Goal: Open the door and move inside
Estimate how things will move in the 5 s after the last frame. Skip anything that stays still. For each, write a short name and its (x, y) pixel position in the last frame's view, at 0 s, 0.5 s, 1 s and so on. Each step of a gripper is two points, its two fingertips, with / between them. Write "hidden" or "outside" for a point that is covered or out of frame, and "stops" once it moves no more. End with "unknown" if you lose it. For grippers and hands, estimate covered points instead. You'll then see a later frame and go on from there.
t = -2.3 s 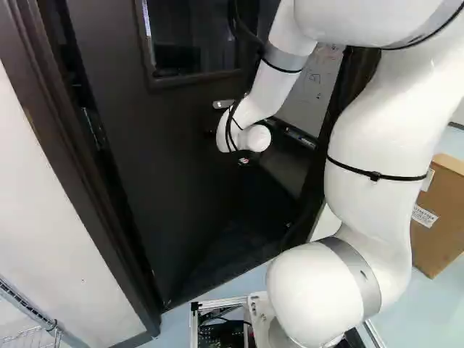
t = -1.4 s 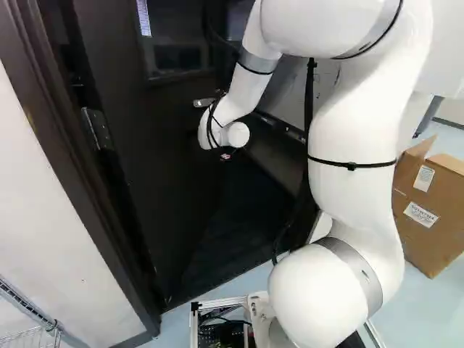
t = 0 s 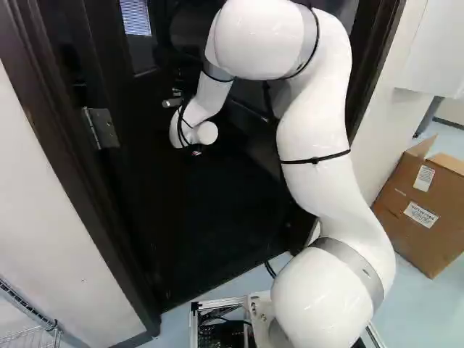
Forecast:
dark door with window: (141, 123) (132, 125) (125, 127) (118, 129) (113, 131) stops
robot's right gripper: (160, 128)/(185, 122) (153, 128)/(178, 121) (145, 129)/(170, 121) (136, 130)/(161, 121) (128, 131)/(153, 121) (128, 131)/(154, 121) (137, 132)/(162, 122) (146, 134)/(171, 124) (155, 136)/(181, 126) (166, 137)/(193, 129) (178, 139)/(205, 132)

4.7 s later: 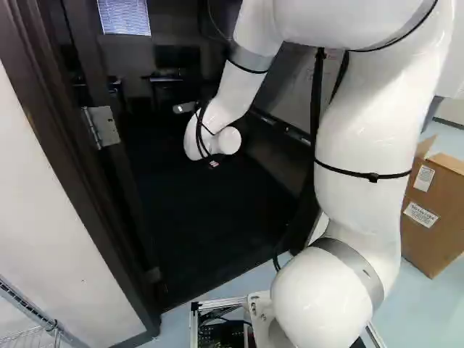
dark door with window: (111, 133) (111, 133) (111, 133) (111, 133) (111, 133) (111, 133) (110, 134) (106, 136) (98, 142) (87, 152) (73, 164)
robot's right gripper: (171, 138)/(198, 130) (182, 140)/(210, 133) (193, 143)/(222, 137) (203, 146)/(232, 140) stops

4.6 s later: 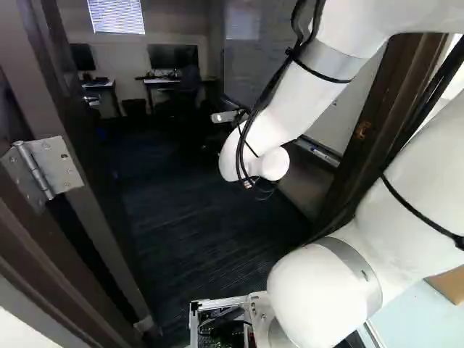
dark door with window: (84, 154) (70, 167) (59, 179) (54, 191) (56, 193) (59, 193) (63, 193) (63, 195) (61, 198) (58, 204) (52, 215)

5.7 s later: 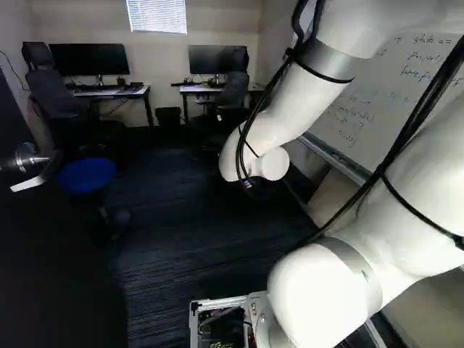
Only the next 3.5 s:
dark door with window: (48, 241) (46, 265) (45, 278) stops
robot's right gripper: (203, 146)/(233, 140) (203, 146)/(233, 140) (203, 146)/(233, 140) (203, 146)/(233, 140) (204, 146)/(234, 140) (213, 148)/(243, 143) (230, 154)/(260, 151) (239, 157)/(270, 156)

